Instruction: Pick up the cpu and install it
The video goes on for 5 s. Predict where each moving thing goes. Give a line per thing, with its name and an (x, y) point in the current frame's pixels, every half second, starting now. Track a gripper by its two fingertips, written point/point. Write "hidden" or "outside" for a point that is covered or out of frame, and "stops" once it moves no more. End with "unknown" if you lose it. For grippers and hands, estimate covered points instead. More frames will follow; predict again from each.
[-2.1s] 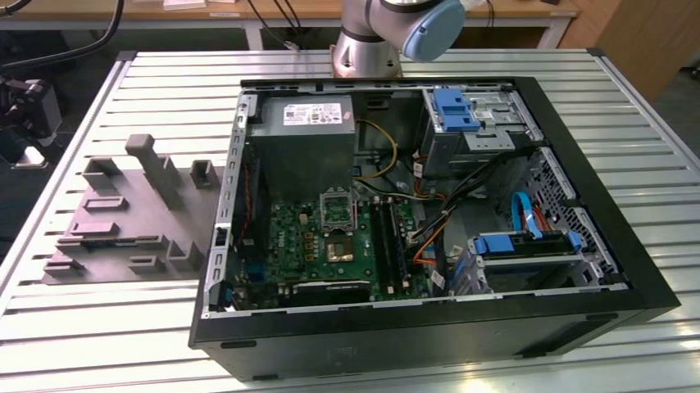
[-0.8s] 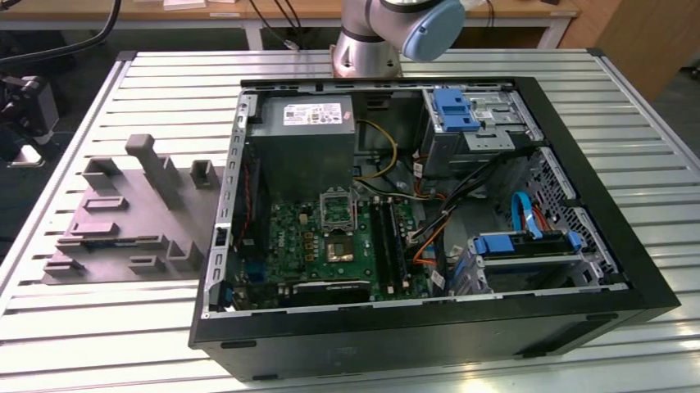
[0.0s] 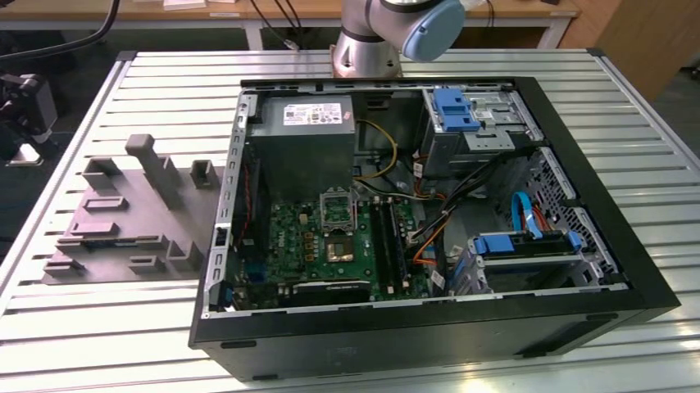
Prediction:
square silver CPU chip: (24, 155) (23, 154) (22, 153) (21, 152) (20, 151) (18, 149) (16, 147) (14, 145) (12, 143) (10, 141) (7, 137)
gripper: (53, 167)/(21, 168) (52, 165)/(20, 167) (51, 164)/(18, 166) (50, 163)/(17, 165) (49, 162)/(16, 164) (47, 161)/(14, 162) (46, 159)/(13, 161) (43, 157)/(10, 159) (40, 155)/(7, 156) (38, 152)/(4, 153) (35, 149)/(1, 151)

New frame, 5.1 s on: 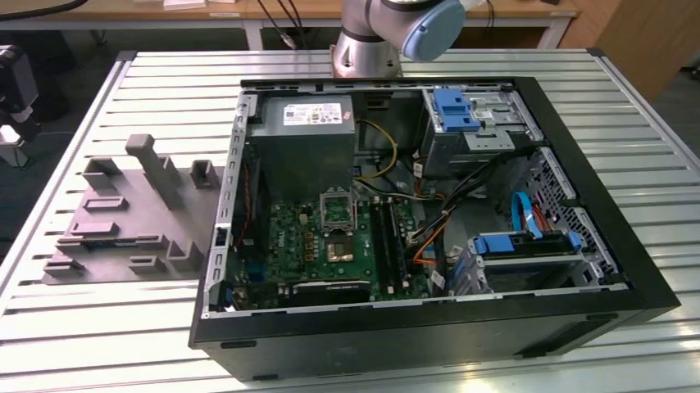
square silver CPU chip: (7, 136) (4, 134) (2, 131) (1, 129) (1, 127) stops
gripper: (34, 148)/(0, 150) (32, 146)/outside (29, 144)/outside (26, 140)/outside (22, 137)/outside (19, 134)/outside (19, 133)/outside (21, 133)/outside stops

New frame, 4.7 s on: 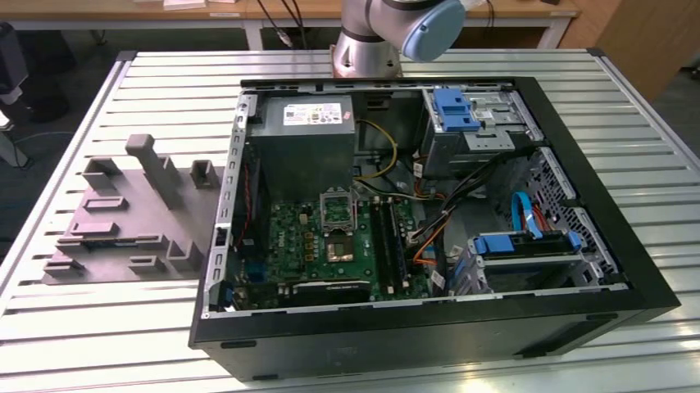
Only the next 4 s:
gripper: (24, 133)/outside (26, 133)/outside (27, 133)/outside (30, 133)/outside (33, 133)/outside stops

